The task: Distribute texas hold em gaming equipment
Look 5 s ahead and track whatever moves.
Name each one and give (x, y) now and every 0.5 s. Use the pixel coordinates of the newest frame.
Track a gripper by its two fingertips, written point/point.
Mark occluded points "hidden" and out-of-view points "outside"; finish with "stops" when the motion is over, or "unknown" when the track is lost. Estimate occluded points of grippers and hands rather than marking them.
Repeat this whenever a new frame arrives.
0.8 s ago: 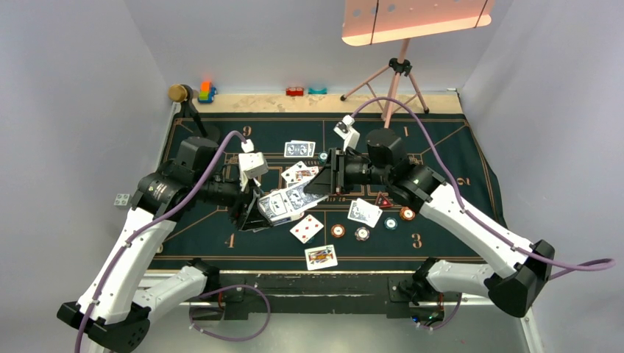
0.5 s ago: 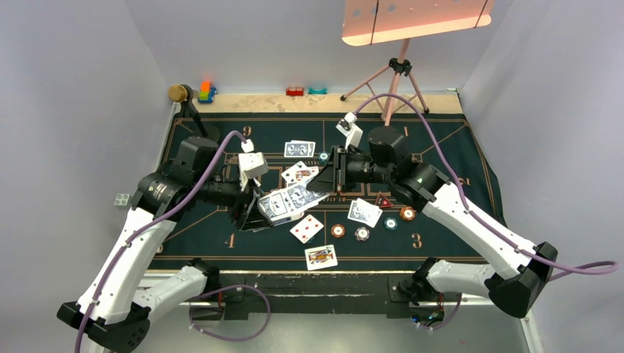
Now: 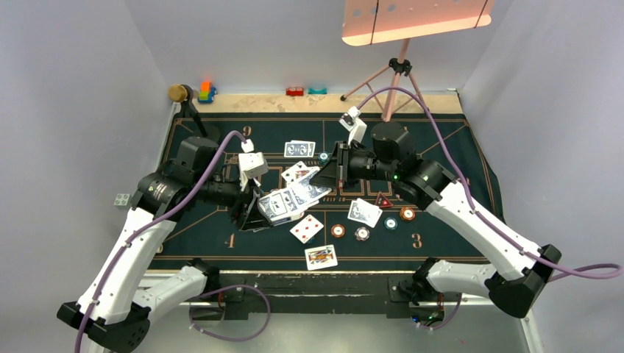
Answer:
blue-backed playing card: (310, 189) (320, 163) (317, 156) (304, 177) (299, 190) (297, 192) (297, 192) hidden (297, 192) stops
left gripper: (270, 225)/(260, 196) (269, 226)/(260, 197) (268, 230)/(257, 200) (266, 235)/(255, 205) (264, 238)/(254, 209) (265, 238)/(255, 209) (267, 235)/(257, 206) stops
right gripper: (309, 181)/(312, 185) (320, 156)/(323, 160) (317, 150)/(321, 154) (306, 168)/(312, 172) (307, 174)/(315, 177) (311, 182)/(319, 188) (306, 195)/(313, 207) (292, 200)/(300, 217) (315, 187)/(329, 200) (279, 205)/(291, 213) (270, 208)/(281, 216)

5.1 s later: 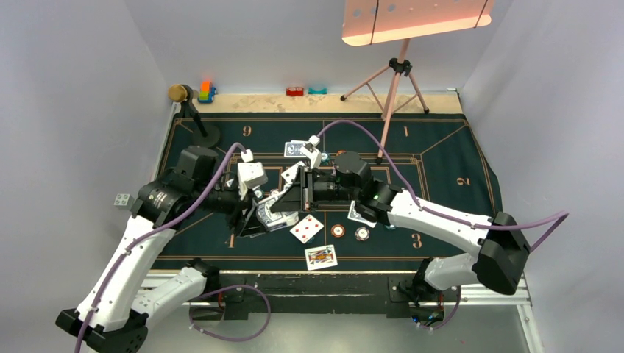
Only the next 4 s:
blue-backed card deck: (277, 215) (277, 224) (259, 237) (254, 243) stops
left gripper: (267, 232)/(256, 204) (256, 219)/(246, 194) (236, 210)/(241, 181) (228, 197)/(238, 164) (227, 189)/(235, 155) (228, 187)/(234, 154) (231, 190)/(236, 160) (236, 194)/(241, 168) (235, 192)/(242, 171)
right gripper: (270, 208)/(281, 216) (280, 214)/(289, 221) (259, 229)/(273, 231) (251, 240)/(270, 235) (271, 211)/(288, 212) (309, 191)/(325, 194) (361, 178)/(377, 181) (398, 174)/(414, 180) (408, 168)/(425, 176)

